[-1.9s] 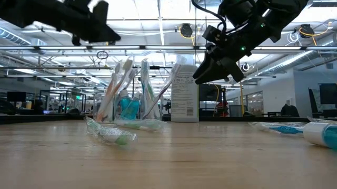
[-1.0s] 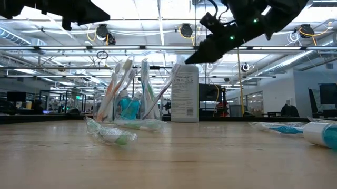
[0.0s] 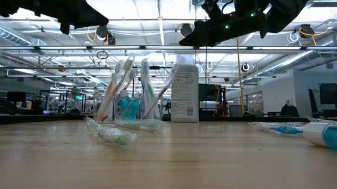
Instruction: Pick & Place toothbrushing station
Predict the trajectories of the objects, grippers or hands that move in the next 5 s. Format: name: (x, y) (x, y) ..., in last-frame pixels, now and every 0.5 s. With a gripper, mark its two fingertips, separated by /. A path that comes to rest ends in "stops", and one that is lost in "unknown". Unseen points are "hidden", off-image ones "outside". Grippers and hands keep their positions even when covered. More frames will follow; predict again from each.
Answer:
small blue mouthwash bottle: (328, 136) (328, 136) (328, 136) (328, 136) (328, 136) (328, 136) (328, 136) (328, 136) (329, 137) (317, 134) (250, 114)
robot's left gripper: (108, 21)/(109, 20) (109, 23)/(109, 22) (112, 16)/(112, 15) (118, 34)/(119, 31) (120, 41)/(122, 40) (127, 27)/(129, 24) (127, 31)/(129, 24) (127, 30)/(129, 23) (127, 27)/(129, 20) stops
robot's right gripper: (182, 43)/(186, 43) (182, 43)/(186, 43) (182, 43)/(186, 43) (182, 44)/(186, 43) (185, 52)/(189, 52) (189, 62)/(193, 62) (194, 54)/(197, 57) (272, 81)/(275, 90) (315, 109)/(324, 121) (325, 144)/(329, 152) (202, 57)/(202, 67)

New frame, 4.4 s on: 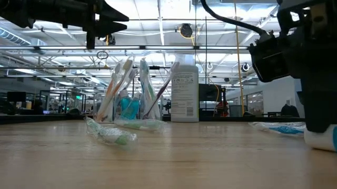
small blue mouthwash bottle: (331, 138) (264, 118) (197, 97) (130, 77) (132, 89) (132, 100) (130, 103) stops
wrapped blue toothbrush: (298, 130) (298, 130) (298, 130) (298, 130) (298, 130) (298, 130) (298, 130) (298, 130) (279, 113) (230, 68) (181, 24)
robot's left gripper: (127, 26)/(129, 18) (127, 26)/(129, 19) (127, 26)/(129, 19) (127, 27)/(129, 20) (127, 26)/(129, 20) (127, 32)/(129, 25) (127, 27)/(129, 21) (127, 28)/(129, 22) (127, 23)/(129, 16) (126, 18)/(128, 12) (126, 21)/(129, 15)
robot's right gripper: (324, 142)/(330, 153) (251, 96)/(251, 106) (149, 19)/(152, 23) (133, 65)/(137, 67) (134, 83)/(138, 84) (133, 84)/(141, 85) (158, 63)/(164, 66) (220, 73)/(225, 79) (273, 120)/(282, 126) (246, 106)/(247, 109) (189, 3)/(189, 3)

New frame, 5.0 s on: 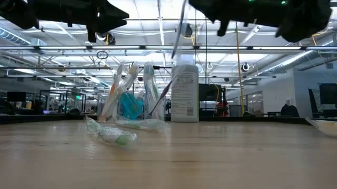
wrapped blue toothbrush: (181, 24) (172, 44) (163, 64) (153, 84) (151, 85) stops
robot's left gripper: (126, 21)/(129, 15) (127, 31)/(129, 26) (127, 34)/(129, 29) (127, 30)/(129, 25) (125, 17)/(127, 11) (125, 15)/(127, 8) (129, 18)/(130, 10) (100, 41)/(97, 25) (77, 127)/(87, 116) (99, 126)/(108, 118) (108, 125)/(116, 117)
robot's right gripper: (189, 3)/(189, 3) (159, 55)/(159, 55) (159, 78)/(159, 78) (158, 69)/(158, 69) (164, 66)/(164, 66) (169, 71)/(174, 72) (205, 67)/(206, 68) (229, 82)/(224, 81) (230, 88)/(224, 85) (227, 86)/(221, 83) (227, 86)/(221, 83)

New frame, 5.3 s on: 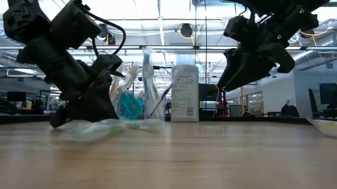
wrapped green toothbrush: (97, 130) (103, 129) (109, 128) (111, 128) (123, 129) (125, 106) (104, 70) (103, 74) (102, 78) (103, 83) (105, 88)
wrapped green toothbrush: (141, 125) (143, 125) (144, 124) stops
robot's left gripper: (112, 129)/(117, 124) (136, 99)/(136, 99) (129, 55)/(129, 55) (131, 70)/(132, 65) (144, 127)/(152, 115) (153, 122)/(153, 122) (130, 40)/(131, 39) (130, 47)/(131, 46) (123, 84)/(125, 84) (123, 84)/(125, 84) (121, 69)/(129, 69)
robot's right gripper: (228, 86)/(221, 83) (227, 86)/(221, 83) (227, 86)/(221, 83) (227, 85)/(221, 83) (239, 100)/(232, 96) (239, 100)/(232, 96) (237, 98)/(230, 95) (234, 96)/(228, 93) (234, 96)/(227, 93) (234, 96)/(227, 93) (212, 72)/(209, 72)

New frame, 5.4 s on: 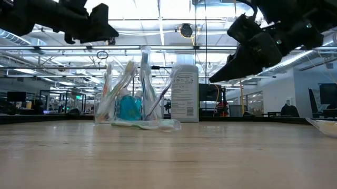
wrapped green toothbrush: (146, 125) (145, 125) (143, 125) (139, 124) (132, 118) (146, 85) (166, 48) (168, 68) (166, 80) (172, 81) (166, 84)
robot's left gripper: (110, 38)/(119, 35) (109, 37)/(117, 34) (114, 38)/(122, 34) (121, 35)/(127, 29) (123, 32)/(128, 23) (124, 34)/(129, 25) (125, 34)/(129, 25) (124, 36)/(129, 29) (123, 39)/(129, 33) stops
robot's right gripper: (215, 77)/(213, 78) (215, 86)/(213, 91) (202, 76)/(199, 81) (173, 128)/(176, 127) (171, 128)/(171, 128) (178, 52)/(178, 52) (194, 26)/(194, 26) (195, 39)/(195, 39) (197, 61)/(197, 61) (196, 57)/(196, 57) (188, 53)/(188, 53)

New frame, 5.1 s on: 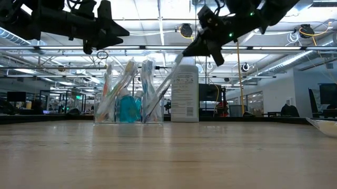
wrapped green toothbrush: (165, 84) (161, 91) (160, 91) (161, 91) stops
wrapped orange toothbrush: (328, 128) (328, 128) (328, 128) (328, 128) (329, 130) (330, 131) (307, 120) (251, 86) (205, 59) (206, 53) (205, 46)
robot's left gripper: (123, 40)/(129, 33) (123, 39)/(129, 32) (123, 38)/(129, 31) (123, 39)/(129, 31) (123, 38)/(129, 30) (123, 38)/(128, 29) (123, 39)/(129, 30) (123, 39)/(129, 30) (143, 33)/(146, 22) (185, 40)/(190, 28) (190, 37)/(194, 28)
robot's right gripper: (185, 55)/(185, 55) (176, 63)/(176, 62) (175, 65)/(177, 62) (200, 64)/(202, 65) outside outside (288, 112)/(288, 113) (208, 42)/(208, 42) (196, 32)/(196, 32) (196, 24)/(196, 24) (195, 21)/(195, 21)

